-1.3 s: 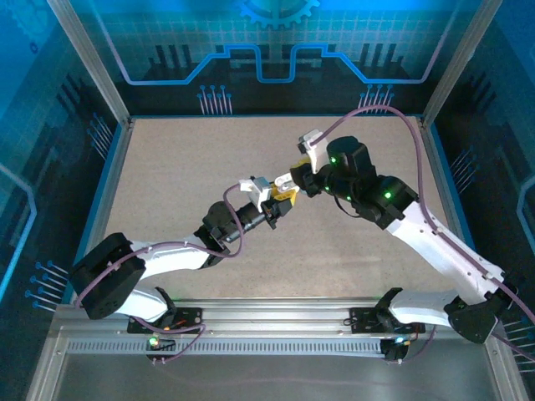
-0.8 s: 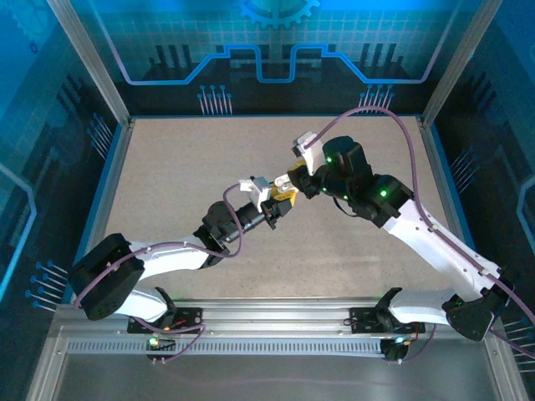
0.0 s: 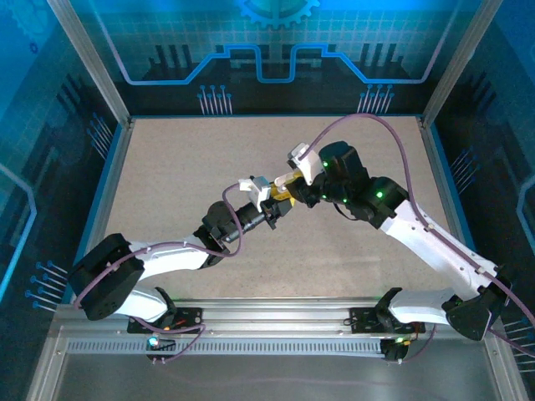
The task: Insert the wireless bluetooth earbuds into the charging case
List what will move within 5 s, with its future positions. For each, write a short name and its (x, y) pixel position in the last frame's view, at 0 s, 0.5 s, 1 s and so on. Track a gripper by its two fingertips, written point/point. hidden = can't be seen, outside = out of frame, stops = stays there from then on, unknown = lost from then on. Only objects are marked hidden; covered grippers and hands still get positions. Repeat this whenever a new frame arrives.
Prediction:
white charging case: (286, 182) (286, 181) (287, 183) (290, 188) (292, 192) (292, 194) (293, 196) (290, 206) (288, 216) (283, 221) (283, 221)
robot's left gripper: (289, 185)/(294, 190) (289, 185)/(294, 190) (289, 185)/(294, 191) (292, 190)/(296, 197) (293, 193)/(297, 200) (294, 194)/(298, 201) (293, 193)/(297, 200) (288, 202)/(293, 207) (286, 218)/(292, 217) (276, 223)/(285, 220) (234, 196)/(260, 195)
robot's right gripper: (289, 184)/(295, 178) (287, 186)/(299, 175) (293, 176)/(307, 168) (301, 156)/(315, 158) (291, 167)/(302, 169) (289, 182)/(300, 182) (292, 188)/(302, 188) (333, 184)/(348, 187) (339, 191)/(352, 197) (343, 193)/(356, 199) (362, 196)/(383, 198)

